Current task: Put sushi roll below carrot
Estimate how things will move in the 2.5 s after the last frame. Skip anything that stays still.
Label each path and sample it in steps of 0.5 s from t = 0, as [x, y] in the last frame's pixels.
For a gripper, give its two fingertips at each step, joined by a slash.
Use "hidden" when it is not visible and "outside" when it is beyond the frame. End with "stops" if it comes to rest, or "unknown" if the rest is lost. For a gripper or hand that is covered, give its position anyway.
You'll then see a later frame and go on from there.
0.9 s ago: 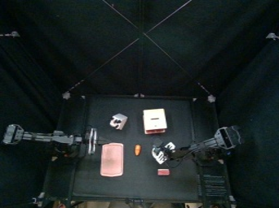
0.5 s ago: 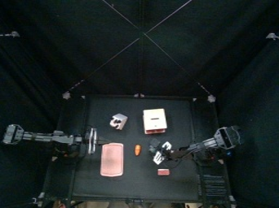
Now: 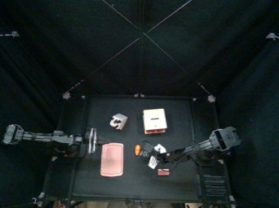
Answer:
right gripper: [142, 158]/[145, 153] [138, 163]/[140, 159] [135, 169]/[136, 164] [135, 172]/[136, 167] stops

